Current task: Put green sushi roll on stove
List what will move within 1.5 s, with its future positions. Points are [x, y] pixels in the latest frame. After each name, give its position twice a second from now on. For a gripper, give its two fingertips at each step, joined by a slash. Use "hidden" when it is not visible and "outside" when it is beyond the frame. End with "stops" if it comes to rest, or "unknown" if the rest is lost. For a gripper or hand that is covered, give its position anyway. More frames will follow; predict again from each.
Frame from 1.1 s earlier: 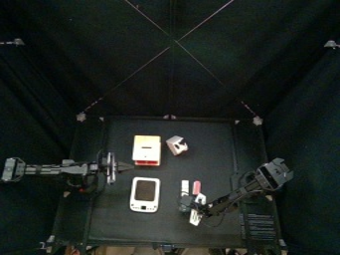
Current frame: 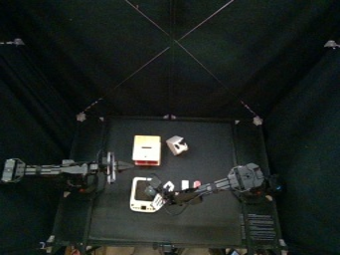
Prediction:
robot's right gripper: [149, 199]/[155, 191] [145, 194]/[152, 186] stops

